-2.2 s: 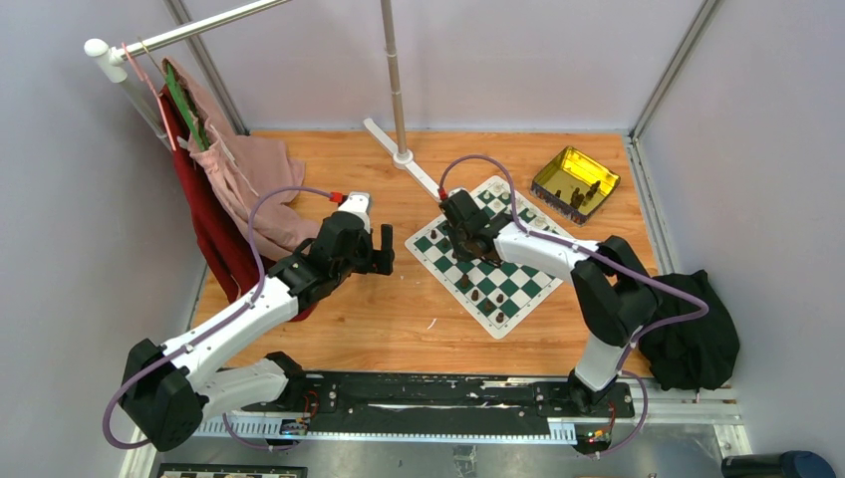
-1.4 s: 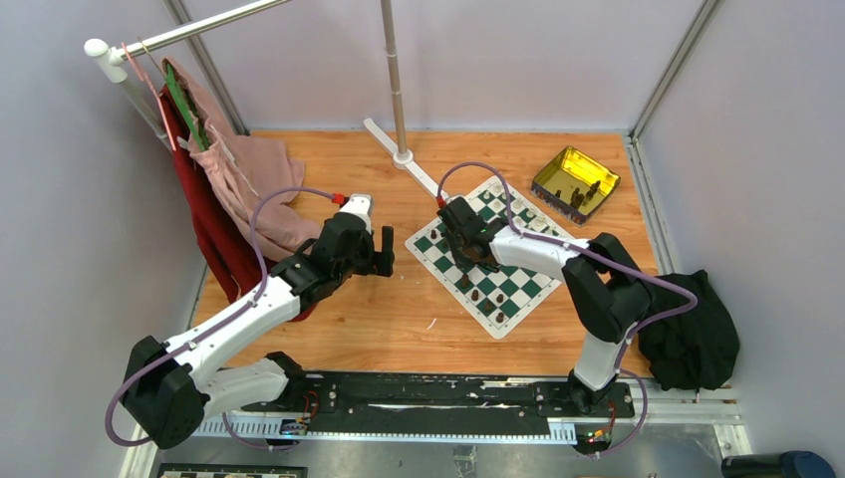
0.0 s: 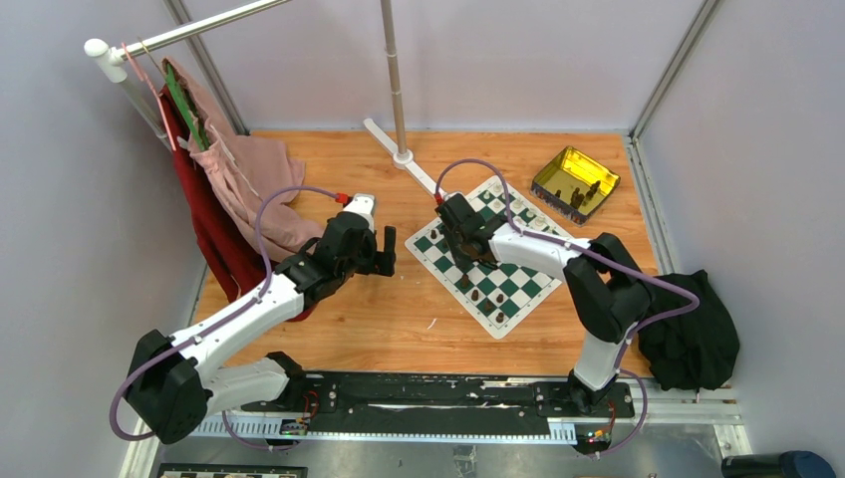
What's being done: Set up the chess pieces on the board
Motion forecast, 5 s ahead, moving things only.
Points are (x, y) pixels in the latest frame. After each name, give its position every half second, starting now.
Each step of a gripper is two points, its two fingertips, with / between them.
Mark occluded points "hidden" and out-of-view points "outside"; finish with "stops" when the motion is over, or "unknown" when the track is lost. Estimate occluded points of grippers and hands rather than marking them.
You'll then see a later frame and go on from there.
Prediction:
robot's right gripper: (459, 258)/(466, 256) (461, 234)/(471, 230) (523, 193)/(538, 192) (568, 178)/(585, 181) (573, 178)/(588, 182) (577, 183)/(591, 187) (574, 185)/(587, 189) (573, 188)/(584, 191) (577, 190)/(579, 190) (577, 185)/(580, 186) (577, 180)/(579, 181)

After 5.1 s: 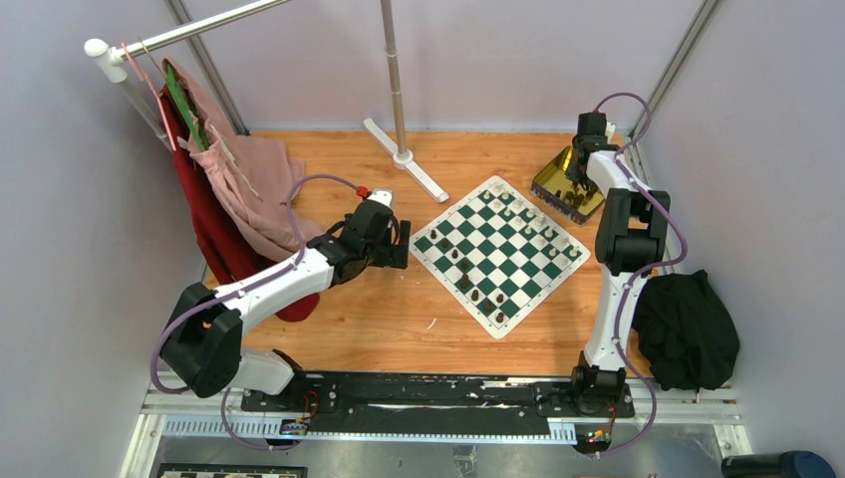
robot's left gripper: (368, 249)/(404, 254) (366, 246)/(403, 251) (362, 244)/(400, 248) (357, 250)/(395, 254) (354, 256)/(391, 260) (352, 258)/(390, 262) stops
robot's right gripper: (577, 180)/(579, 181) (578, 170)/(580, 170) (573, 159)/(576, 160) (523, 196)/(526, 196) (490, 248)/(493, 247) (476, 263)/(479, 263) (469, 264)/(472, 263) (474, 273)/(476, 272) stops

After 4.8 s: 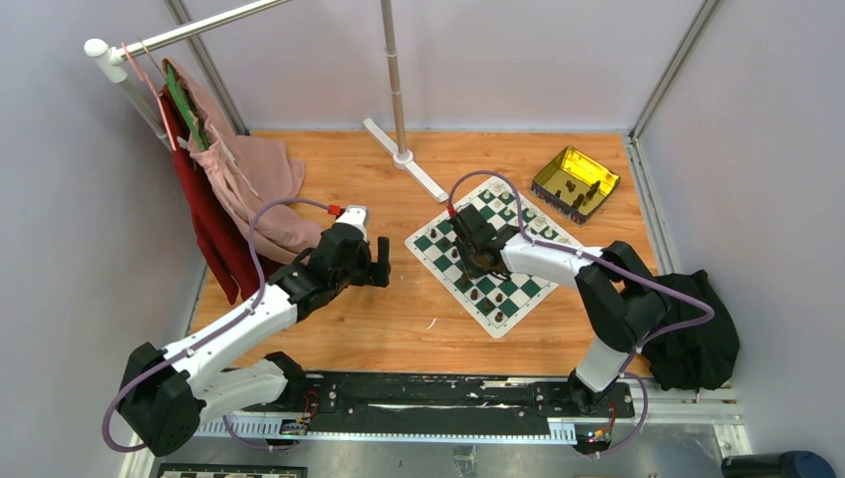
robot's left gripper: (352, 263)/(389, 267) (354, 264)/(391, 268) (355, 265)/(392, 269) (355, 265)/(392, 269) (355, 265)/(392, 269) (355, 264)/(392, 268) (363, 251)/(400, 255) (369, 248)/(406, 252) stops
robot's right gripper: (473, 271)/(476, 270) (474, 269)/(477, 268) (473, 268)/(476, 267) (471, 270)/(477, 267) (470, 269)/(478, 265) (472, 241)/(481, 238) (536, 164)/(545, 164) (567, 162)/(574, 162) (575, 175)/(581, 175) (569, 178)/(578, 179) (568, 181)/(576, 182)

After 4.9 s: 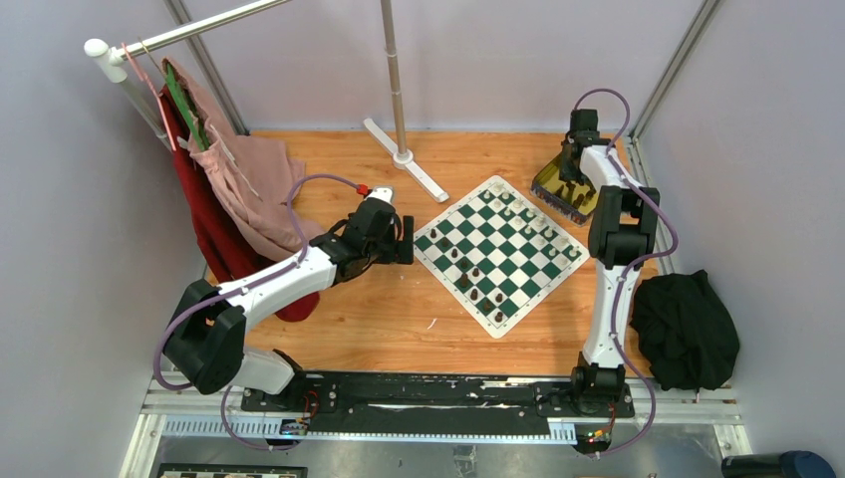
robot's left gripper: (376, 248)/(412, 250) (376, 248)/(412, 250) (376, 248)/(413, 250) (373, 250)/(410, 251) (365, 250)/(402, 251) (356, 257)/(392, 260) (352, 264)/(388, 268) (351, 267)/(388, 270) stops
robot's right gripper: (568, 180)/(577, 181) (568, 182)/(574, 183) (570, 182)/(571, 182) (569, 181)/(570, 181) (558, 167)/(559, 167) (511, 192)/(512, 192) (486, 213)/(487, 213) (481, 211)/(482, 211) (482, 220)/(483, 220) stops

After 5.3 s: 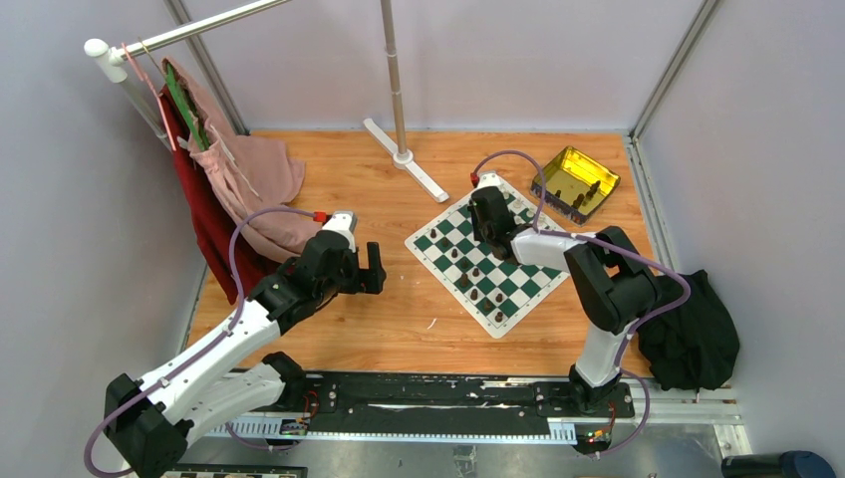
robot's left gripper: (348, 271)/(385, 273) (347, 271)/(384, 274) (347, 270)/(384, 274) (349, 266)/(387, 270) (356, 261)/(393, 265) (360, 261)/(397, 264) stops
robot's right gripper: (478, 224)/(484, 223) (476, 223)/(482, 221) (473, 223)/(479, 222) (455, 180)/(465, 179) (475, 191)/(485, 189) (490, 202)/(499, 200) (487, 204)/(496, 201) (484, 208)/(492, 206) stops

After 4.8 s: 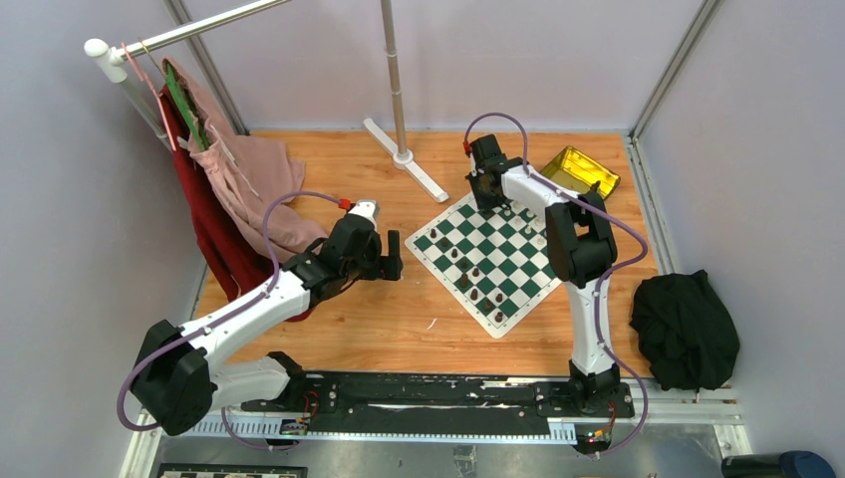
robot's left gripper: (365, 261)/(401, 264) (364, 263)/(400, 266) (360, 266)/(396, 269) (358, 273)/(394, 277) (360, 280)/(396, 285) (358, 288)/(393, 292) (358, 291)/(393, 295) (358, 293)/(393, 297) (359, 294)/(393, 298) (368, 279)/(403, 283) (375, 271)/(410, 275)
robot's right gripper: (485, 209)/(486, 209) (488, 212)/(489, 212) (481, 217)/(482, 216) (484, 248)/(486, 247) (492, 259)/(494, 259) (491, 256)/(493, 255) (496, 261)/(498, 261) (497, 261)/(502, 260) (498, 260)/(507, 258) (484, 222)/(494, 220) (484, 245)/(493, 241)

